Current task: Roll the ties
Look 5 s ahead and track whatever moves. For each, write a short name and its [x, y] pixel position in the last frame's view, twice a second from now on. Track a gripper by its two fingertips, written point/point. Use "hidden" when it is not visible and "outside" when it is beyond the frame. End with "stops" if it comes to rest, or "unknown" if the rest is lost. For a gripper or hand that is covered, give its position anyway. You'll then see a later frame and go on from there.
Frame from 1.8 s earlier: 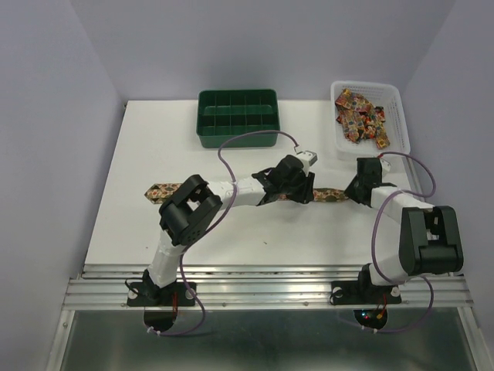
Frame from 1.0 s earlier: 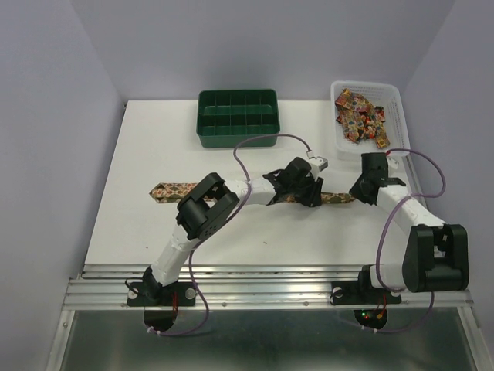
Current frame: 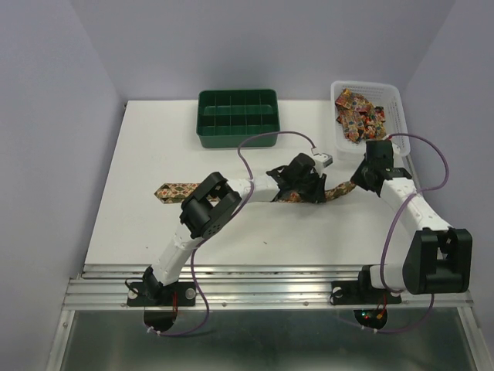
robot's left gripper: [324, 200]/[326, 200] [338, 192]/[338, 192] [338, 194]/[338, 194] [338, 193]/[338, 193] [338, 193]/[338, 193] [337, 193]/[337, 193] [337, 193]/[337, 193] [332, 190]/[336, 192] [322, 186]/[326, 187] [308, 187]/[313, 189] [315, 187]/[321, 190]
robot's right gripper: [358, 181]/[358, 181] [358, 179]/[358, 179] [354, 186]/[354, 186] [349, 181]/[349, 181] [339, 185]/[343, 188] [352, 180]/[361, 187] [351, 189]/[354, 191] [342, 187]/[344, 189] [339, 186]/[341, 188] [332, 186]/[335, 188] [327, 186]/[329, 188]

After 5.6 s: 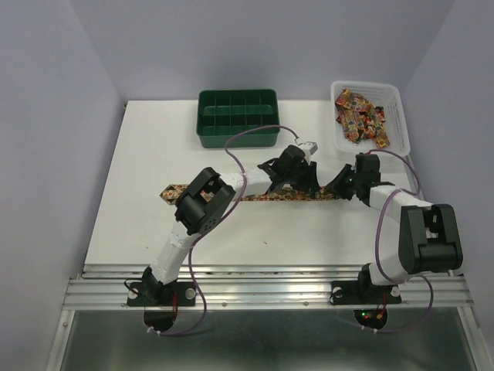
robot's right gripper: [324, 187]/[326, 189] [323, 189]/[325, 191] [323, 188]/[325, 190] [323, 188]/[325, 189] [334, 187]/[339, 191] [336, 186]/[343, 191] [333, 188]/[341, 193] [332, 190]/[340, 195] [332, 191]/[343, 198] [335, 193]/[337, 195] [334, 188]/[334, 188]

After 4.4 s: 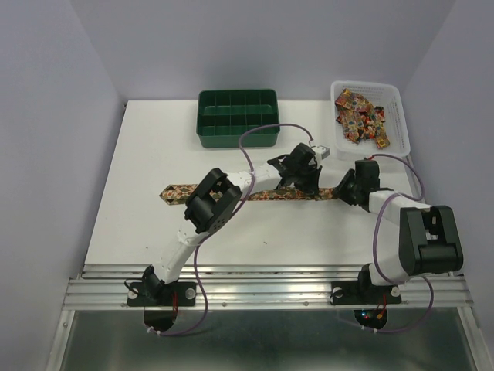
robot's left gripper: [318, 192]/[318, 192] [318, 192]/[319, 192] [319, 189]/[319, 189] [311, 186]/[316, 188] [304, 187]/[308, 189] [312, 187]/[312, 187] [313, 195]/[313, 195] [315, 197]/[315, 197] [317, 195]/[317, 195] [316, 195]/[316, 195] [306, 194]/[306, 194]
robot's right gripper: [334, 192]/[338, 195] [335, 188]/[336, 189] [329, 187]/[330, 188] [320, 188]/[321, 188] [329, 189]/[329, 189] [330, 190]/[330, 190] [330, 190]/[330, 190] [329, 188]/[329, 188] [323, 184]/[323, 184] [318, 187]/[319, 187] [316, 190]/[316, 191]

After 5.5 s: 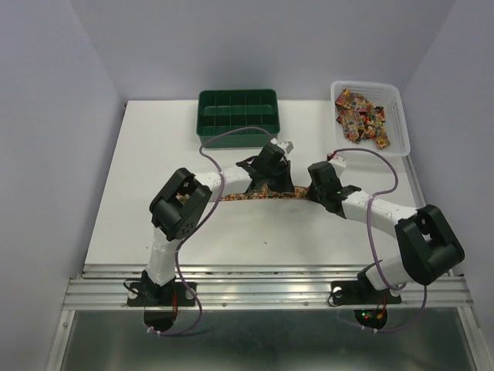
robot's right gripper: [312, 191]/[312, 191] [308, 189]/[309, 189] [300, 189]/[306, 192] [296, 187]/[306, 192] [295, 180]/[309, 192] [294, 179]/[306, 192] [293, 178]/[305, 193] [290, 179]/[303, 194] [288, 179]/[300, 195] [291, 176]/[302, 192] [294, 174]/[306, 189]

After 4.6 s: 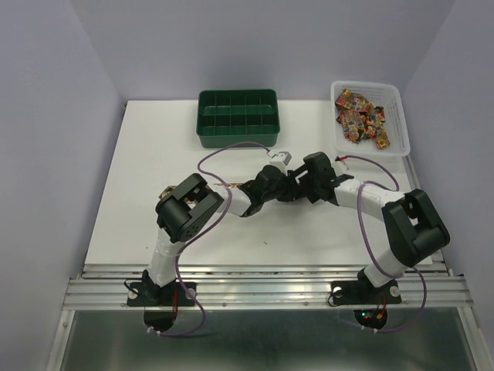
patterned necktie: [236, 191] [237, 191] [238, 191] [239, 191] [240, 191] [240, 191] [241, 191] [246, 193] stops
robot's left gripper: [299, 191]/[303, 191] [297, 190]/[300, 190] [296, 188]/[299, 188] [297, 189]/[300, 189] [297, 190]/[300, 190] [296, 189]/[299, 189] [296, 189]/[299, 189] [298, 188]/[300, 189] [303, 188]/[305, 188] [305, 197]/[306, 197] [308, 196]/[309, 196]
robot's right gripper: [291, 176]/[302, 192] [294, 173]/[307, 189] [308, 167]/[323, 179] [311, 182]/[324, 186] [310, 186]/[319, 188] [310, 185]/[313, 186] [312, 186]/[313, 186] [319, 195]/[320, 196] [322, 196]/[323, 197] [323, 195]/[323, 196] [311, 194]/[312, 194]

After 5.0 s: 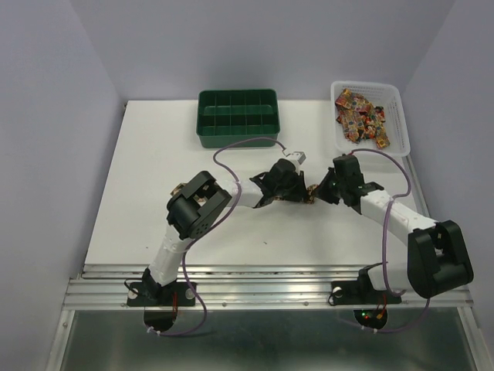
patterned necktie: [249, 193] [248, 193] [246, 193] [244, 192] [242, 192] [241, 192] [240, 192] [238, 190] stops
robot's left gripper: [308, 196]/[309, 196] [306, 196]/[307, 196] [297, 194]/[298, 194] [276, 182]/[277, 182] [273, 189]/[273, 189] [272, 191]/[272, 191] [272, 191]/[272, 191] [273, 191]/[278, 191] [280, 191]/[288, 191] [282, 190]/[290, 190] [280, 191]/[285, 191]
robot's right gripper: [311, 194]/[312, 194] [304, 193]/[304, 193] [302, 192]/[302, 193] [301, 192]/[302, 192] [297, 191]/[298, 191] [289, 191]/[290, 191] [283, 187]/[293, 193] [279, 181]/[294, 194] [278, 177]/[292, 193] [280, 173]/[293, 190] [276, 173]/[288, 190]

